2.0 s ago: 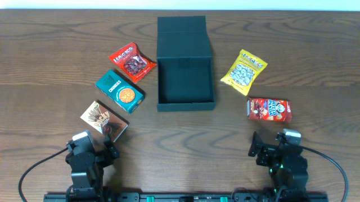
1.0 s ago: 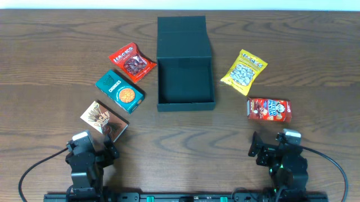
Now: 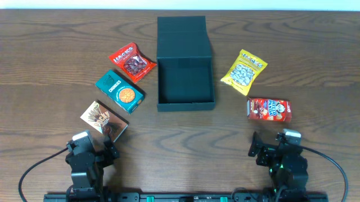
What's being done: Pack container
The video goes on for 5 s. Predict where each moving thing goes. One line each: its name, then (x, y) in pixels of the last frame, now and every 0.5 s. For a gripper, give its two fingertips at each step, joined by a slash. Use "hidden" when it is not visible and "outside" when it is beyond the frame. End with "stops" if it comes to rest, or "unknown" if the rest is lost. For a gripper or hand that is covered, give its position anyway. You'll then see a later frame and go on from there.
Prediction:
robot's left gripper: (81, 145)/(108, 135) (82, 144)/(108, 134) (104, 144)/(120, 130) (107, 129)/(120, 118) (104, 117)/(122, 104) (110, 90)/(133, 77) (122, 78)/(143, 63) (120, 88)/(139, 70) (115, 98)/(133, 80) (111, 103)/(129, 87) (112, 102)/(131, 87)

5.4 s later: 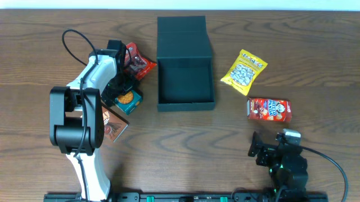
teal Chunkies cookie box: (119, 93) (119, 93) (118, 85) (118, 75) (159, 71) (186, 70) (193, 75) (198, 82) stops
robot's left gripper: (113, 104)/(132, 90) (114, 103)/(131, 91) (113, 103)/(130, 92) (112, 81)/(129, 71) (152, 68)/(172, 65) (179, 67)/(200, 67) (183, 77)/(203, 77) (187, 82)/(213, 82) (184, 80)/(196, 80) (147, 73)/(156, 71) (102, 88)/(113, 81)

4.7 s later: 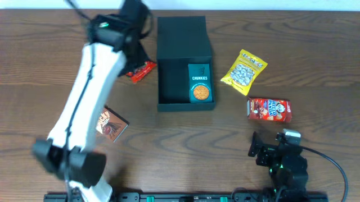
robot's left gripper: (122, 66)/(131, 62) (91, 114)/(112, 95) (94, 127)/(115, 109) (96, 128)/(116, 111) (99, 128)/(116, 109) (99, 128)/(115, 109) (99, 136)/(116, 117) (96, 133)/(113, 114) (97, 133)/(114, 115) (98, 132)/(114, 114) (99, 130)/(113, 116)

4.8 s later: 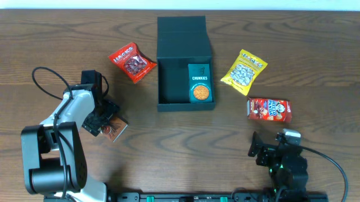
brown Pocky box: (104, 122) (105, 120) (113, 91) (148, 56) (170, 75) (172, 79) (173, 83) stops
robot's left gripper: (99, 131)/(113, 115) (100, 127)/(112, 114) (106, 92)/(121, 82) (143, 54)/(162, 49) (162, 72)/(179, 72) (165, 77)/(183, 77) (165, 83)/(184, 83) (162, 81)/(186, 81) (167, 46)/(191, 41) (111, 36)/(129, 21) (101, 44)/(114, 28)

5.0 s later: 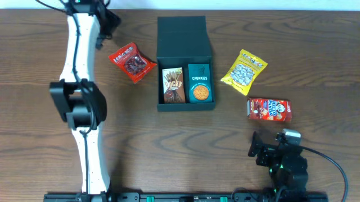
red Hacks candy bag: (133, 62) (133, 62) (133, 62) (132, 63) (131, 64) (138, 63) (161, 60) (177, 61) (176, 66) (174, 71) (176, 77)
robot's left gripper: (101, 44)/(114, 28) (127, 65)/(143, 48) (132, 65)/(142, 53) (132, 68)/(140, 58) (136, 63)/(136, 63) (129, 51)/(130, 51) (166, 56)/(166, 55) (179, 65)/(180, 65) (180, 70)/(181, 70) (172, 76)/(172, 76) (175, 82)/(176, 82)

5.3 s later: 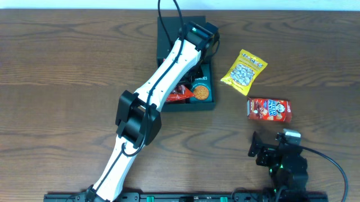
robot's left gripper: (179, 83)/(180, 83) (177, 87)/(177, 87) (166, 88)/(185, 84) (166, 67)/(188, 60) (125, 37)/(154, 25) (112, 36)/(140, 23) (114, 32)/(141, 18) stops
robot's right gripper: (255, 133)/(283, 138) (255, 133)/(283, 138) (255, 133)/(283, 138) (255, 133)/(283, 138) (256, 130)/(284, 135) (259, 114)/(277, 121) (267, 106)/(278, 116) (258, 77)/(275, 91) (249, 51)/(266, 66) (241, 62)/(258, 77) (241, 69)/(254, 79)

